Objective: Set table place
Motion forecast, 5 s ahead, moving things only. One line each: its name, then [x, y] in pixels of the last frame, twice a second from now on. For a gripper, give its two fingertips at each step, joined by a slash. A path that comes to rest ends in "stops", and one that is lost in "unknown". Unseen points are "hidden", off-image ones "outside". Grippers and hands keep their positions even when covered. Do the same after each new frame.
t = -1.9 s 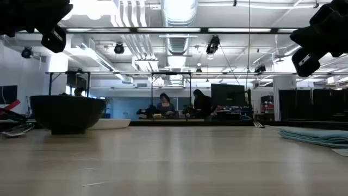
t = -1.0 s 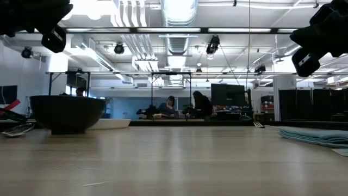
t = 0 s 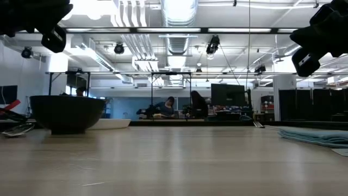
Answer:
robot's left gripper: [72, 10]/[70, 7] [72, 10]/[70, 7] [72, 10]/[70, 7] [73, 10]/[71, 7] outside outside outside outside [125, 54]/[126, 53] [124, 94]/[125, 94] [116, 110]/[116, 110]
robot's right gripper: [293, 36]/[292, 38] [293, 36]/[292, 38] outside [270, 18]/[269, 20] outside outside outside outside [234, 9]/[235, 10] [239, 28]/[240, 29] [240, 29]/[240, 30]

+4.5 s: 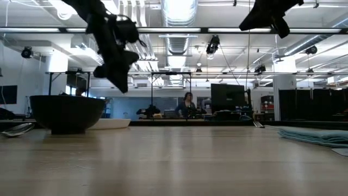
white plate: [97, 124] [98, 124] [98, 124] [108, 124] [128, 125] [137, 126] [146, 126] [154, 127] [163, 129] [169, 132] [172, 135]
black bowl: [67, 114] [67, 114] [67, 114] [65, 114] [61, 113] stops
robot's left gripper: [124, 94]/[125, 94] [116, 110]/[116, 110] [115, 121]/[115, 121] [127, 127]/[127, 127] [143, 128]/[143, 128] [175, 114]/[175, 114] [173, 104]/[173, 104] [165, 131]/[165, 131] [182, 139]/[182, 139] [183, 140]/[183, 140] [192, 130]/[192, 130]
robot's right gripper: [239, 28]/[240, 29] [240, 29]/[240, 30] [240, 29]/[240, 30] [240, 29]/[240, 30] [240, 30]/[241, 30] [242, 32]/[242, 33] [245, 26]/[245, 27] [255, 39]/[256, 40] [256, 43]/[256, 44] [256, 40]/[257, 42] [261, 45]/[262, 46]

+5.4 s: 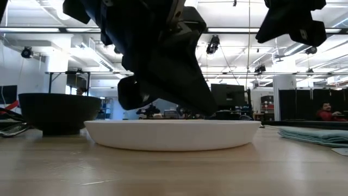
black bowl: [60, 113] [60, 113] [60, 113] [60, 113] [60, 113] [60, 113] [69, 111] [80, 108] [91, 105] [133, 77] [165, 92]
robot's left gripper: [212, 112]/[212, 112] [160, 76]/[160, 76] [98, 76]/[101, 76] [74, 94]/[74, 95] [67, 94]/[67, 95] [59, 96]/[60, 97] [50, 110]/[50, 112] [65, 112]/[65, 112] [87, 97]/[87, 97] [125, 81]/[125, 81] [154, 94]/[154, 94]
robot's right gripper: [258, 40]/[259, 42] [255, 37]/[256, 39] [241, 46]/[245, 51] [226, 42]/[232, 52] [220, 44]/[228, 57] [215, 40]/[223, 53] [216, 40]/[223, 54] [216, 40]/[223, 54] [216, 41]/[224, 54] [232, 56]/[241, 67] [247, 53]/[256, 64]

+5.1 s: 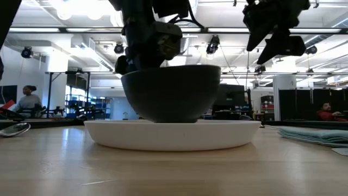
black bowl: [171, 95] [177, 99] [183, 102] [180, 104] [178, 106] [178, 106] [176, 106] stops
robot's left gripper: [153, 97]/[153, 97] [158, 104]/[158, 104] [159, 103]/[160, 103] [150, 105]/[155, 102] [143, 103]/[148, 100] [137, 92]/[141, 88] [129, 78]/[133, 73] [107, 101]/[110, 99] [116, 100]/[120, 99] [104, 65]/[109, 61] [50, 94]/[58, 90]
robot's right gripper: [250, 52]/[258, 64] [253, 50]/[262, 62] [251, 52]/[261, 63] [251, 52]/[261, 63] [251, 52]/[260, 63] [251, 52]/[261, 65] [239, 89]/[247, 96] [223, 94]/[224, 95] [225, 93]/[227, 95] [236, 86]/[238, 87] [257, 87]/[264, 89]

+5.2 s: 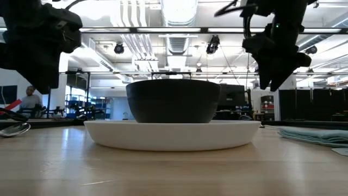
metal fork: [270, 127] [270, 127] [270, 127] [271, 127] [271, 127] [271, 124] [269, 115] [268, 107] [275, 112] [280, 129] [291, 140]
robot's left gripper: [47, 92]/[55, 88] [52, 91]/[60, 87] [52, 92]/[60, 87] [52, 92]/[60, 87] [52, 92]/[61, 87] [53, 92]/[62, 88] [54, 92]/[62, 88] [57, 97]/[65, 93] [61, 95]/[67, 92] [62, 95]/[67, 92] [64, 94]/[70, 90]
robot's right gripper: [263, 90]/[272, 91] [269, 94]/[278, 94] [289, 113]/[297, 111] [273, 120]/[282, 119] [268, 133]/[276, 131] [269, 130]/[270, 130] [264, 121]/[264, 121] [261, 107]/[261, 108] [268, 111]/[269, 111] [270, 127]/[270, 127] [267, 127]/[277, 129]

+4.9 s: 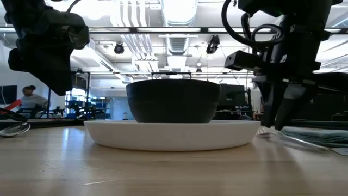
black bowl: [173, 106] [173, 106] [173, 106] [173, 106] [173, 106] [173, 106] [173, 106] [173, 106] [173, 106] [173, 106] [174, 98]
metal spoon: [12, 130] [12, 130] [12, 130] [12, 130] [12, 130] [24, 114] [56, 74] [90, 43] [135, 50] [164, 64] hidden
robot's left gripper: [64, 94]/[69, 90] [70, 91]/[76, 85] [36, 74]/[27, 66] outside outside outside [2, 127]/[2, 127] [99, 40]/[99, 40] [148, 40]/[148, 40] [168, 62]/[168, 62] [174, 70]/[179, 64]
robot's right gripper: [268, 128]/[275, 129] [267, 124]/[281, 127] [263, 86]/[274, 91] [263, 79]/[274, 83] [267, 82]/[278, 86] [269, 83]/[280, 87] [270, 82]/[280, 85] [266, 79]/[277, 84] [234, 45]/[241, 52] [234, 44]/[240, 50] [235, 47]/[242, 53]

